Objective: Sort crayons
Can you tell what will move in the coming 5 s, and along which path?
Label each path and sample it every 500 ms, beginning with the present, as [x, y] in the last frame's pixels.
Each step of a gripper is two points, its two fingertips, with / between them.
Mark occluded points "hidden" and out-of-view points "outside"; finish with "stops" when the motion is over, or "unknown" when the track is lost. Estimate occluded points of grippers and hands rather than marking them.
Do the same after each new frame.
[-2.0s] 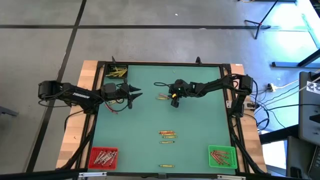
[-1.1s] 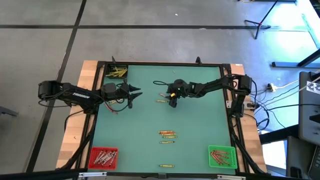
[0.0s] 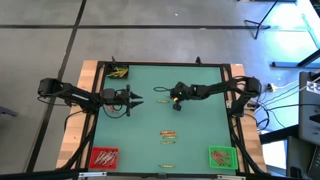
red crayon: [173, 98] [186, 115] [200, 137] [217, 152] [221, 156] stops
yellow crayon: [163, 102] [163, 102] [163, 102] [163, 102] [163, 102] [163, 102] [163, 102] [163, 102] [163, 102] [159, 95] [153, 86]
robot's left gripper: [144, 98]/[144, 102] [144, 106]/[144, 110] [155, 115]/[155, 120] [163, 121]/[163, 125] [164, 122]/[163, 126] [164, 120]/[164, 124] [165, 108]/[166, 112] [162, 100]/[162, 103] [161, 101]/[160, 104] [160, 102]/[160, 102] [154, 91]/[154, 91]
robot's right gripper: [171, 98]/[171, 97] [181, 113]/[181, 113] [196, 136]/[196, 136] [215, 156]/[215, 156] [222, 157]/[222, 156] [209, 145]/[211, 139] [194, 119]/[196, 113] [189, 108]/[191, 103] [181, 107]/[183, 102] stops

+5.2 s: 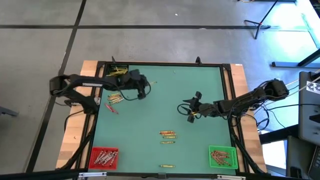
yellow crayon: [151, 84] hidden hidden hidden [118, 72] stops
robot's left gripper: [149, 84]/[149, 84] [129, 71]/[129, 71] [119, 68]/[120, 69] [119, 69]/[121, 71] [139, 86]/[141, 88] [150, 110]/[150, 113] [159, 124]/[158, 128] [166, 129]/[165, 132] [165, 129]/[165, 132] [164, 128]/[164, 131] [163, 128]/[163, 128]
robot's right gripper: [181, 106]/[183, 101] [181, 106]/[183, 101] [181, 106]/[183, 101] [180, 106]/[182, 101] [179, 111]/[180, 105] [177, 122]/[177, 117] [171, 125]/[171, 119] stops

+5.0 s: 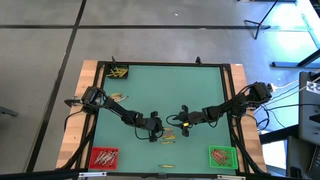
yellow crayon: [166, 129] [157, 118] [133, 84] hidden hidden [117, 72] stops
robot's left gripper: [163, 128]/[163, 128] [159, 118]/[159, 119] [135, 83]/[135, 84] [118, 73]/[118, 73] [118, 70]/[120, 72] [142, 93]/[143, 96] [148, 112]/[148, 116] [151, 124]/[151, 127] stops
robot's right gripper: [172, 125]/[173, 120] [172, 125]/[173, 120] [172, 125]/[173, 120] [172, 125]/[173, 119] [172, 125]/[173, 119] [172, 125]/[173, 119] [173, 132]/[172, 127] [171, 133]/[170, 128] [171, 133]/[170, 128] [171, 133]/[170, 128] [170, 133]/[169, 130]

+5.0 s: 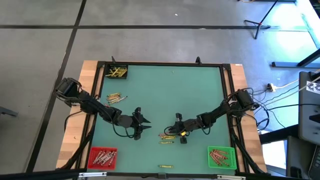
red crayon: [165, 134] [164, 132] [163, 130] [163, 131] [178, 138] [196, 145] [222, 154] [222, 155] hidden [220, 155] [220, 155]
robot's left gripper: [152, 123]/[152, 127] [152, 123]/[152, 127] [152, 125]/[152, 129] [153, 128]/[152, 132] [152, 135]/[152, 138] [154, 138]/[153, 142] [154, 138]/[154, 142] [155, 137]/[154, 141] stops
robot's right gripper: [170, 133]/[169, 130] [169, 131]/[169, 130] [168, 129]/[168, 129] [165, 129]/[165, 129] [174, 134]/[174, 133] [201, 149]/[201, 149] [226, 154]/[227, 154] [230, 154]/[231, 153] [209, 146]/[211, 140] [179, 139]/[180, 133] [169, 138]/[169, 133]

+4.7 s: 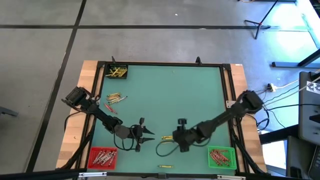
yellow crayon: [169, 136] [169, 136] [167, 134] [164, 131] [161, 128] [158, 128] [157, 128] [157, 128] [157, 128] [156, 126] [144, 109]
yellow crayon: [166, 143] [166, 143] [167, 144] [167, 145] [167, 147] stops
robot's left gripper: [155, 135]/[155, 139] [155, 135]/[155, 139] [156, 133]/[155, 137] [156, 132]/[156, 136] [158, 127]/[158, 131] [158, 125]/[158, 129] [158, 126]/[158, 128] [159, 127]/[159, 128] [159, 126]/[159, 129] [159, 127]/[159, 128] [150, 111]/[150, 111]
robot's right gripper: [175, 137]/[175, 132] [167, 138]/[167, 133] [169, 136]/[168, 131] [169, 130]/[169, 130] [166, 128]/[166, 127] [162, 128]/[162, 128] [160, 128]/[160, 128] [160, 128]/[160, 128] [160, 128]/[160, 128] [162, 131]/[162, 127] [173, 135]/[173, 131]

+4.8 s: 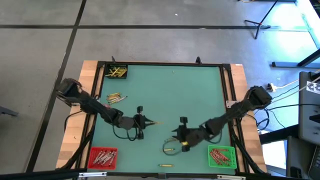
yellow crayon: [155, 123] [129, 89] hidden hidden hidden [116, 72] stops
yellow crayon: [171, 139] [171, 139] [171, 139] [171, 139] [171, 139] [171, 139] [171, 139] [171, 139] [171, 139] [169, 138] [162, 134]
robot's left gripper: [155, 122]/[155, 123] [138, 88]/[139, 89] [121, 69]/[122, 69] [117, 68]/[117, 68] [127, 74]/[130, 76] [148, 104]/[149, 108] [160, 128]/[160, 132] [172, 139]/[172, 143] [170, 138]/[169, 141] [169, 137]/[169, 137] [159, 132]/[159, 132]
robot's right gripper: [172, 135]/[172, 131] [173, 127]/[173, 123] [174, 115]/[174, 112] [175, 111]/[175, 108] [173, 112]/[174, 108] [172, 120]/[172, 116] [173, 129]/[173, 126] [174, 134]/[173, 130] [174, 134]/[173, 130] [174, 133]/[173, 130] [174, 131]/[174, 127]

